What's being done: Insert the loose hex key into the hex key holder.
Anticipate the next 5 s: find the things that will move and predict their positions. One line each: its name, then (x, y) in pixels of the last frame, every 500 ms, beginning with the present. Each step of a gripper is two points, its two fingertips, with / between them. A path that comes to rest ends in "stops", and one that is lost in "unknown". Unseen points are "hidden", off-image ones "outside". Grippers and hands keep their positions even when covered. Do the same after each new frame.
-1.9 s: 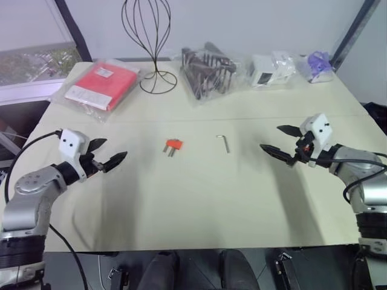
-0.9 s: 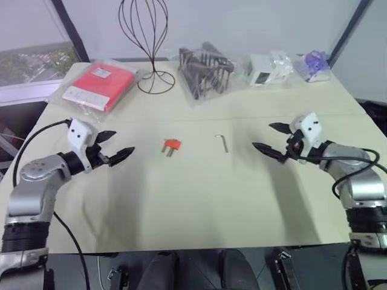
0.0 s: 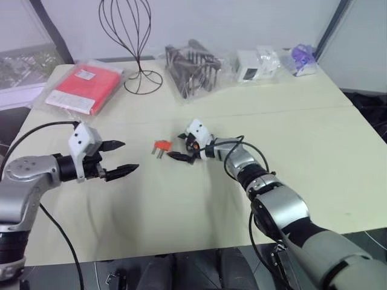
orange hex key holder: (161, 147) (159, 147) (160, 146) (171, 116) (175, 105) (176, 108) (176, 108) (177, 107) (175, 108) (164, 129) (159, 137)
left gripper: (126, 144)/(139, 165) (124, 144)/(139, 163) (125, 139)/(140, 158) (154, 112)/(165, 127) (175, 100)/(186, 114) (182, 104)/(189, 109) (183, 105)/(189, 109) (182, 106)/(188, 109) (181, 107)/(186, 111) (170, 127)/(175, 131) (165, 135)/(169, 138)
right gripper: (177, 137)/(166, 153) (168, 141)/(160, 155) (168, 140)/(164, 151) (176, 109)/(180, 120) (181, 97)/(186, 108) (181, 100)/(185, 112) (181, 100)/(185, 111) (182, 98)/(186, 110) (187, 104)/(192, 128) (212, 124)/(205, 142) (215, 130)/(204, 145)

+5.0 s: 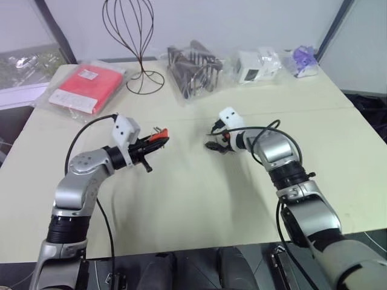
orange hex key holder: (159, 137) (162, 138) (172, 128) (182, 118) (187, 113) (188, 110) (187, 108) (187, 108) (186, 111) (185, 116) (185, 121)
silver hex key: (215, 141) (215, 143) (205, 121) (196, 99) (192, 90) (192, 90) (192, 91) (192, 92) (192, 94) (192, 99) (193, 105)
left gripper: (165, 135)/(169, 138) (169, 136)/(173, 140) (179, 127)/(183, 131) (188, 118)/(193, 122) (193, 113)/(198, 117) (194, 110)/(199, 113) (194, 108)/(199, 111) (193, 107)/(198, 111) (193, 111)/(198, 115) (191, 117)/(196, 120) (192, 121)/(197, 125)
right gripper: (215, 130)/(204, 145) (212, 140)/(213, 146) (202, 114)/(202, 118) (191, 88)/(191, 91) (187, 78)/(186, 80) (186, 78)/(186, 80) (189, 78)/(188, 81) (195, 79)/(189, 83) (206, 78)/(192, 86) (203, 88)/(188, 103) (198, 97)/(187, 111)

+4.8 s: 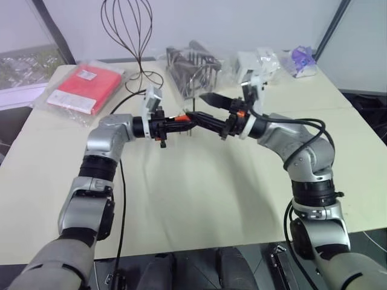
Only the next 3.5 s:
orange hex key holder: (184, 120) (186, 121) (186, 121) (184, 130) (183, 151) (182, 160) stops
silver hex key: (193, 103) (193, 107) (192, 109) (191, 118) (189, 139) (187, 151) (187, 152) (190, 153)
left gripper: (192, 121)/(197, 124) (192, 122)/(197, 126) (192, 122)/(196, 125) (190, 130)/(195, 133) (189, 152)/(194, 154) (187, 161)/(194, 163) (179, 156)/(188, 159) (167, 148)/(181, 153)
right gripper: (199, 95)/(185, 113) (196, 100)/(189, 109) (198, 101)/(191, 108) (212, 101)/(198, 116) (221, 111)/(208, 127) (218, 114)/(205, 130) (221, 118)/(207, 133) (223, 122)/(210, 138)

